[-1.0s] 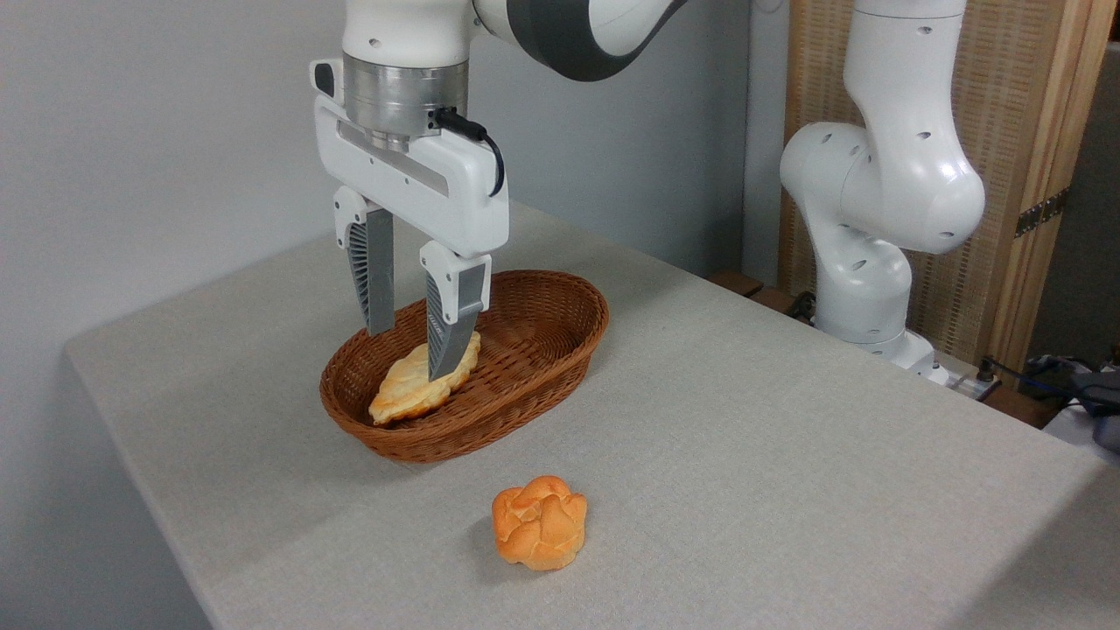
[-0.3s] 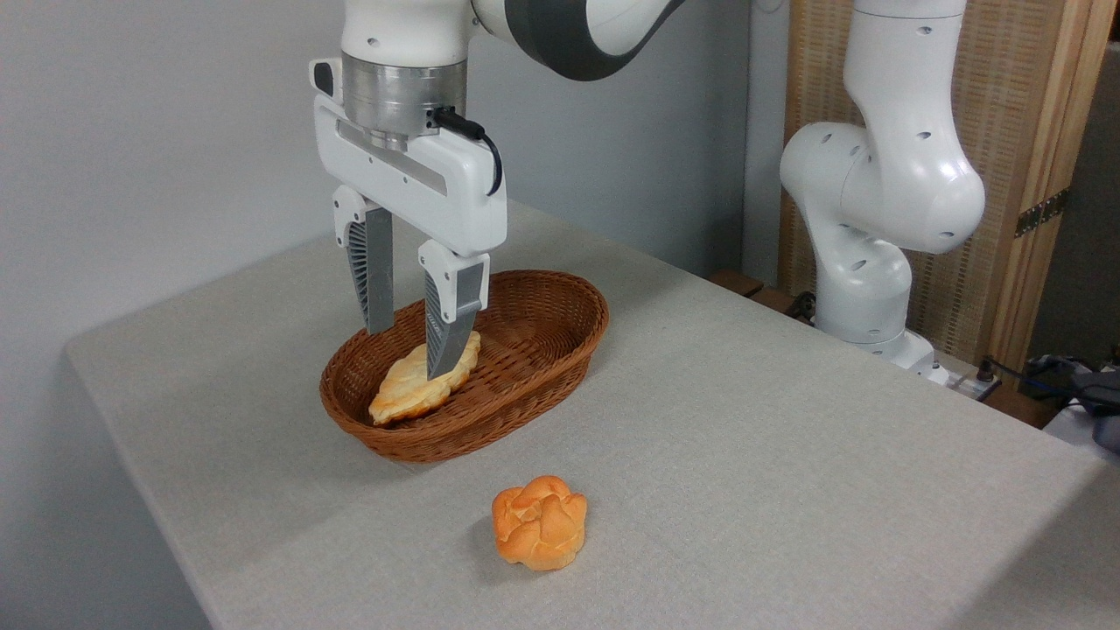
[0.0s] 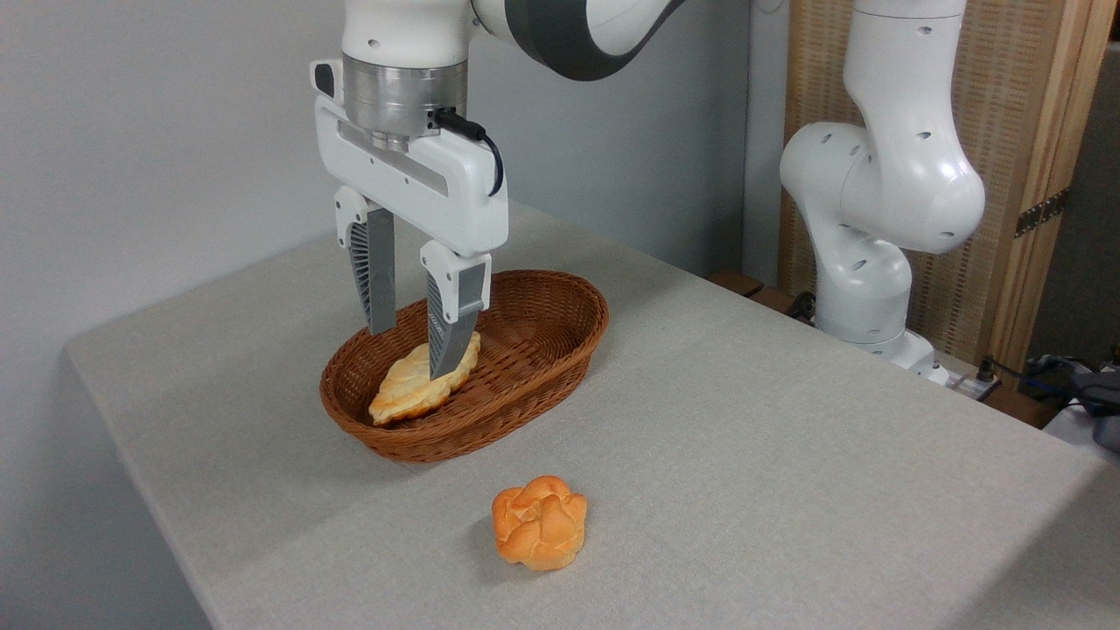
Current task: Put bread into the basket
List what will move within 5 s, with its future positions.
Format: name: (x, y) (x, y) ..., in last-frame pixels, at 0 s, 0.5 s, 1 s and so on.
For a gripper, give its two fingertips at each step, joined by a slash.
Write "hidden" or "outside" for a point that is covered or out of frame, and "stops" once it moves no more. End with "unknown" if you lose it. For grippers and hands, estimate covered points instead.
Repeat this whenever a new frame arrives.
round orange bread roll: (539, 522) (539, 522) (539, 522) (539, 522) (538, 519) (533, 516) (512, 482) (482, 427) (451, 373) (434, 350) (457, 393)
robot gripper: (381, 331)/(441, 376) (420, 364)/(483, 408) (476, 423)/(539, 472) (507, 464)/(570, 519) (520, 489)/(580, 544) (518, 498)/(576, 553) (498, 466)/(549, 515) (471, 410)/(510, 448) (445, 355)/(471, 382) (419, 325)/(446, 354) (415, 326)/(455, 372)

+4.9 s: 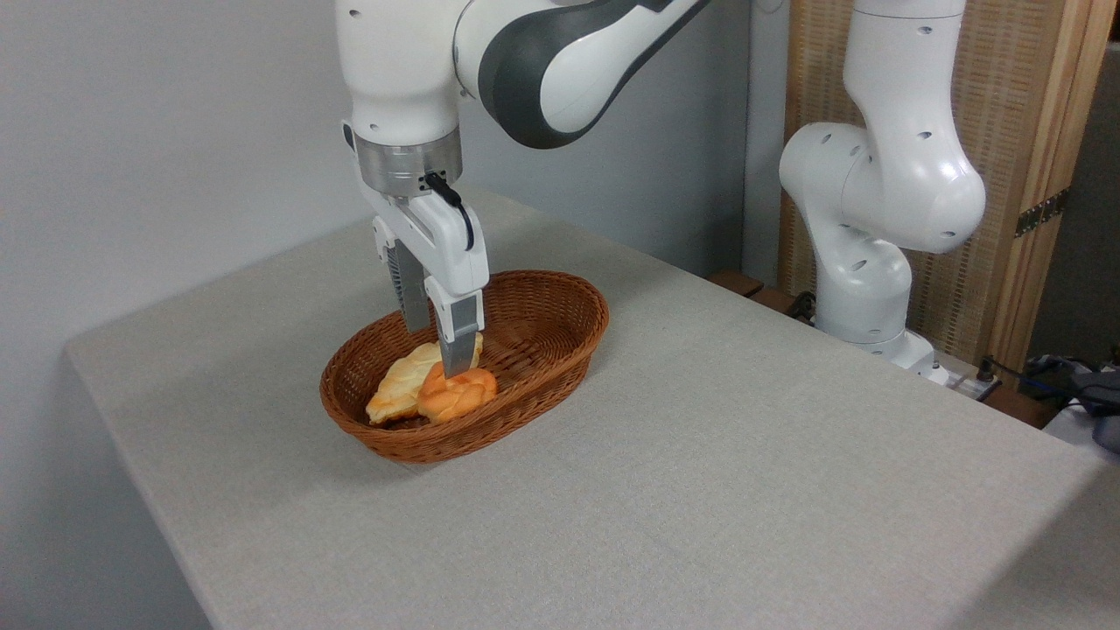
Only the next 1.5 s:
robot gripper: (417, 329)/(457, 374) (409, 315)/(448, 360) (419, 306)/(458, 350) (423, 304)/(462, 348)

